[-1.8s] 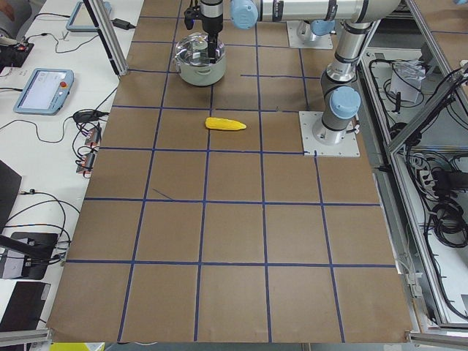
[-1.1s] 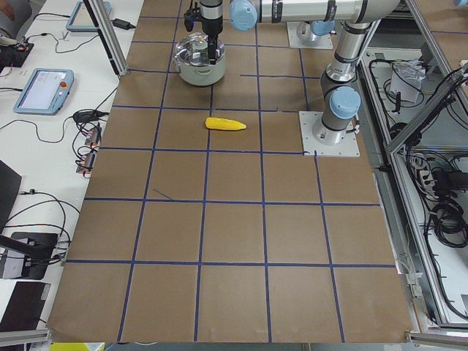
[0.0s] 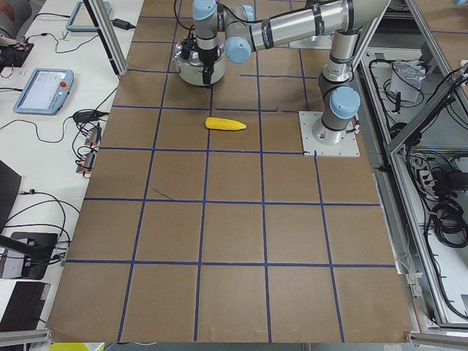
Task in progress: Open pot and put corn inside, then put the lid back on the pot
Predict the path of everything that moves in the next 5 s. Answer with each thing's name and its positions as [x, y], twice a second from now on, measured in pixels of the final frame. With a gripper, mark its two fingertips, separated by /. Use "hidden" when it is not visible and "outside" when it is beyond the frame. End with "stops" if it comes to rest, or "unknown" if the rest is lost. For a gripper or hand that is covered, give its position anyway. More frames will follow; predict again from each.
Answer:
yellow corn cob: [225, 124] [225, 124] [225, 124] [225, 124] [226, 124] [225, 123] [222, 115] [218, 85] [213, 62] [206, 44] [200, 44]
glass pot lid: [200, 50] [200, 50] [200, 50] [199, 48] [199, 40] [197, 28] [195, 12] stops
robot's left gripper: [209, 88]/[212, 74] [213, 109]/[216, 95] [212, 121]/[217, 107] [212, 125]/[217, 112] [212, 125]/[218, 113] [215, 123]/[217, 118] [211, 117]/[212, 115] [207, 90]/[208, 87] [200, 57]/[200, 56] [195, 44]/[195, 42] [189, 44]/[189, 42]
robot's right gripper: [207, 20]/[208, 9] [204, 38]/[205, 27] [202, 48]/[204, 37] [201, 50]/[203, 40] [201, 46]/[202, 39] [199, 26]/[199, 20] [196, 6]/[197, 0] [198, 8]/[198, 3] [200, 12]/[199, 7] stops

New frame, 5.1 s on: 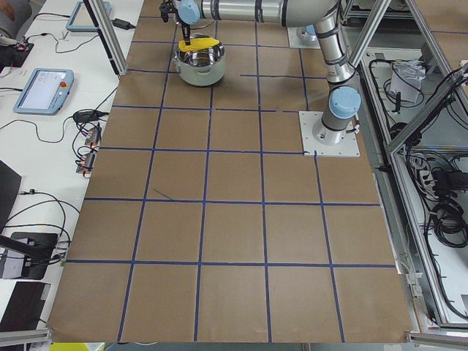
yellow corn cob: [199, 45] [199, 50] [200, 55] [200, 59] stops
glass pot lid: [196, 15] [196, 15] [196, 15] [196, 16] [196, 16] [196, 17] [197, 26] [197, 35] [198, 43] [198, 46] [199, 48]
robot's left gripper: [188, 46]/[188, 44] [185, 50]/[184, 48] [187, 53]/[186, 43] [188, 50]/[188, 37] [182, 57]/[185, 43] [199, 66]/[202, 51] [206, 75]/[208, 60] [211, 76]/[210, 61] [209, 77]/[209, 62] [209, 79]/[209, 65] [207, 80]/[206, 65]
robot's right gripper: [197, 13]/[196, 8] [197, 14]/[196, 9] [197, 14]/[196, 9] [196, 12]/[195, 7] [192, 2]/outside [198, 16]/[198, 10] [202, 36]/[202, 30] [200, 42]/[201, 36] [199, 44]/[200, 38] stops

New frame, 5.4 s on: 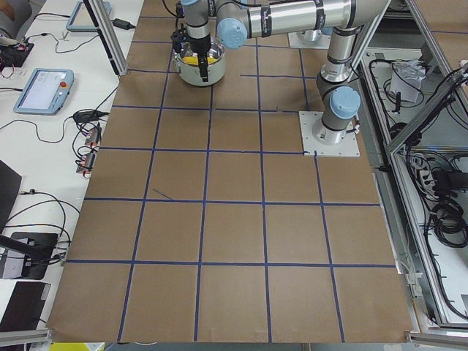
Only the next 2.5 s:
robot's right gripper: [200, 48]/[201, 42] [201, 48]/[203, 42] [203, 48]/[204, 42] [201, 48]/[203, 40] [197, 44]/[199, 34] [198, 23]/[197, 12]

